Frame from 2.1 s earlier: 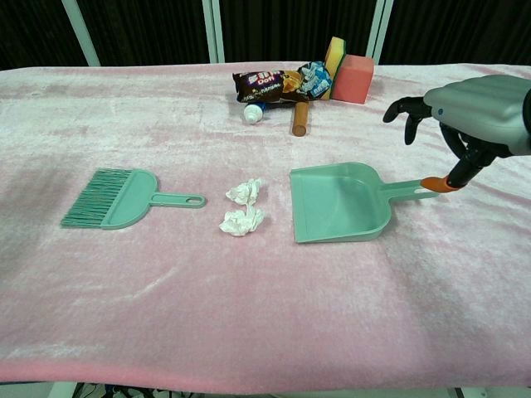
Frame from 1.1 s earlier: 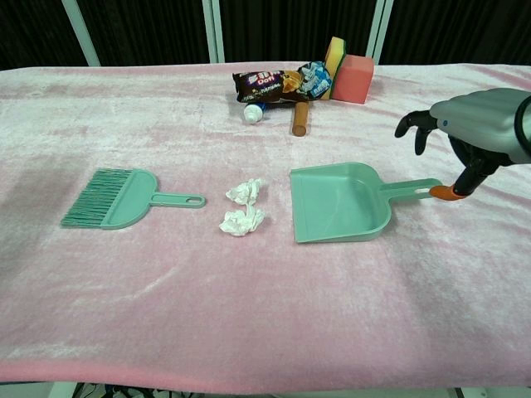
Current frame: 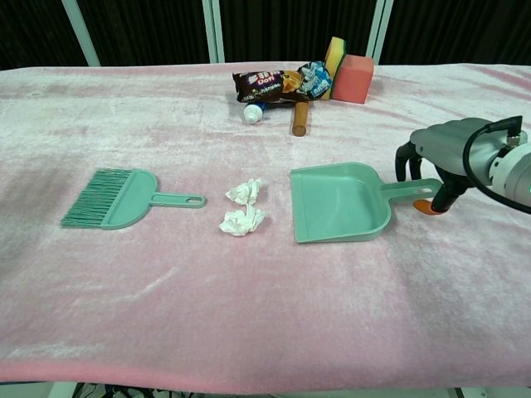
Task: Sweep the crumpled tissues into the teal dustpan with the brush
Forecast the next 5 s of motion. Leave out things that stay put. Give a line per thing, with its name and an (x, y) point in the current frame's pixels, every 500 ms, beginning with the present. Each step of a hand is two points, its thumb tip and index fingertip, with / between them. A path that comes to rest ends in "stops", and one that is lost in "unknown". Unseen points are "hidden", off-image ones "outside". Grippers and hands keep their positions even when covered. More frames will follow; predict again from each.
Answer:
teal hand brush: (123, 199) (123, 199) (123, 199) (123, 199) (123, 199) (123, 199) (121, 204) (132, 204) (174, 193) (226, 184) (256, 186)
left robot hand: outside outside outside (71, 146)/(83, 108) (149, 186)/(149, 163) (172, 204)/(168, 186) (178, 208)/(170, 192) (191, 206)/(180, 190) (229, 183)/(217, 169) (278, 159)/(264, 147) (309, 161)/(294, 149)
right robot hand: (413, 204)/(402, 182) (412, 201)/(405, 182) (408, 196)/(400, 178) (406, 193)/(399, 175) (412, 195)/(404, 178) (413, 197)/(406, 180) (416, 199)/(409, 182) (418, 197)/(411, 180) (421, 192)/(413, 175) (422, 190)/(413, 173) (421, 198)/(411, 182)

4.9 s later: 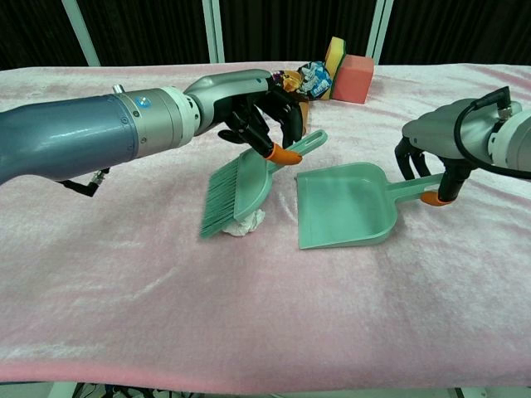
teal hand brush: (249, 184) (282, 192) (337, 151) (293, 167) (285, 195) (329, 178) (328, 155) (304, 166) (321, 184) (363, 175) (348, 150)
teal dustpan: (355, 204) (354, 209) (356, 211) (354, 215) (349, 219) (350, 221) (351, 222) (348, 223) stops
crumpled white tissue: hidden hidden (291, 195) (291, 196) hidden (291, 195) (292, 196) (292, 197) hidden (322, 201) (329, 206)
crumpled white tissue: (242, 221) (264, 224) (271, 229) (273, 231) (274, 232) (300, 223) (308, 223) (310, 226) (313, 233) (344, 239) (349, 240)
left robot hand: (301, 159)/(287, 148) (340, 166)/(324, 154) (399, 107)/(376, 98) (350, 130)/(330, 120) (341, 163)/(323, 152) (390, 141)/(368, 131) (387, 113)/(364, 104) (358, 129)/(338, 119) (377, 151)/(356, 141) (426, 136)/(401, 126) (408, 106)/(383, 97)
right robot hand: (421, 197)/(411, 180) (421, 206)/(411, 188) (421, 206)/(412, 188) (420, 213)/(411, 196) (416, 218)/(407, 199) (418, 219)/(408, 201) (418, 220)/(408, 201) (416, 223)/(406, 204) stops

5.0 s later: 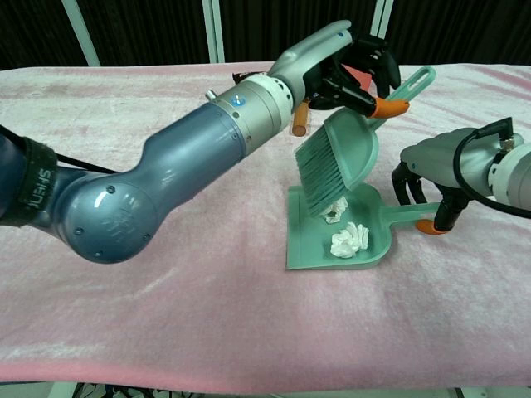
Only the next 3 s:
teal hand brush: (348, 150) (268, 119) (134, 161) (99, 186) (96, 194) stops
crumpled white tissue: (349, 240) (348, 240) (348, 241) (348, 239) (349, 237) (363, 234) (353, 230)
left robot hand: (408, 106)/(383, 97) (321, 85)/(303, 75) (192, 158)/(183, 143) (148, 183)/(146, 163) (135, 177)/(139, 153) (100, 161)/(104, 134) (74, 148)/(80, 117)
right robot hand: (415, 224)/(406, 205) (413, 223)/(404, 204) (414, 226)/(404, 206) (413, 224)/(403, 205) (414, 221)/(406, 202) (427, 216)/(398, 180) (453, 218)/(405, 150)

